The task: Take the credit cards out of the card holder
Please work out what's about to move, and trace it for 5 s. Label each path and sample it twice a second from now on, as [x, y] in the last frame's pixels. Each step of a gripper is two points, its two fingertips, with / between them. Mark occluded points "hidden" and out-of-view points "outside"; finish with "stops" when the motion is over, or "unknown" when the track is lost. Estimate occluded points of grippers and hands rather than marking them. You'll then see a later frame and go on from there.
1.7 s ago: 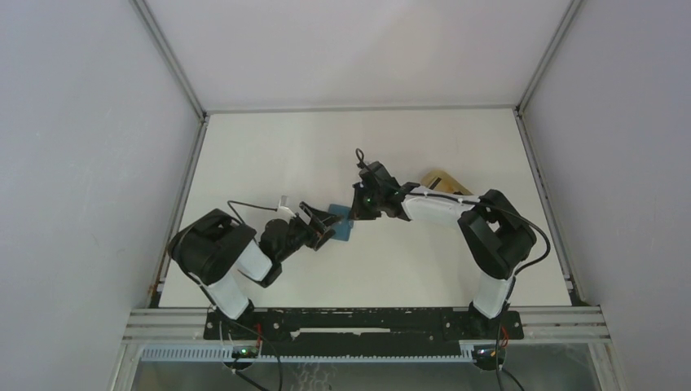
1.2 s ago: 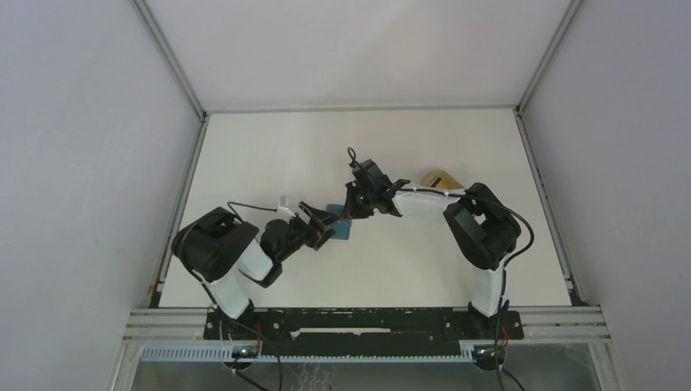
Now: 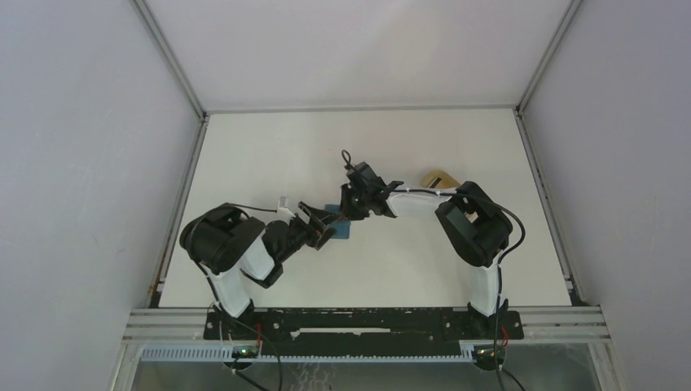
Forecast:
robot's left gripper: [336, 227]/[342, 213] [336, 227]/[342, 212] [336, 227]/[342, 212] [336, 226]/[341, 211] [336, 225]/[340, 213] [336, 217]/[336, 217] [325, 223]/[325, 223] stops
robot's right gripper: [338, 220]/[339, 220] [341, 218]/[341, 218] [344, 215]/[344, 215] [343, 215]/[343, 215] [339, 214]/[339, 214] [336, 218]/[336, 218] [332, 215]/[332, 215] [331, 215]/[331, 215] [327, 217]/[331, 217] [323, 218]/[331, 217] [321, 219]/[329, 217]

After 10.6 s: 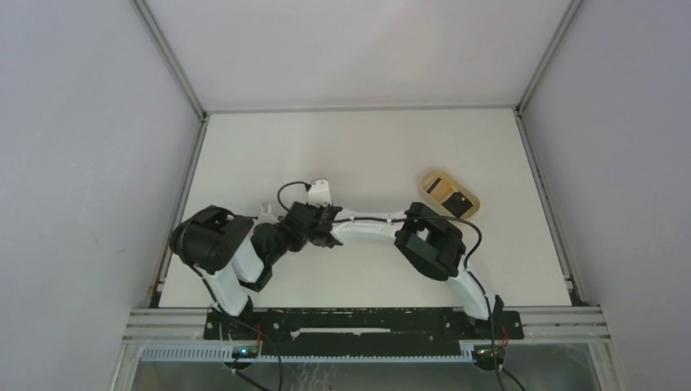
robot's left gripper: [318, 225]/[318, 225] [319, 226]/[319, 226] [319, 225]/[319, 225] [319, 225]/[319, 225] [319, 225]/[319, 225] [318, 225]/[318, 225] [317, 223]/[320, 218] [272, 188]/[293, 176] [237, 204]/[259, 189] stops
robot's right gripper: [323, 225]/[329, 224] [324, 230]/[330, 229] [321, 228]/[330, 228] [329, 227]/[329, 227] [329, 227]/[329, 227] [324, 225]/[324, 225] [339, 184]/[356, 184] [382, 199]/[404, 200] [399, 190]/[423, 195] stops

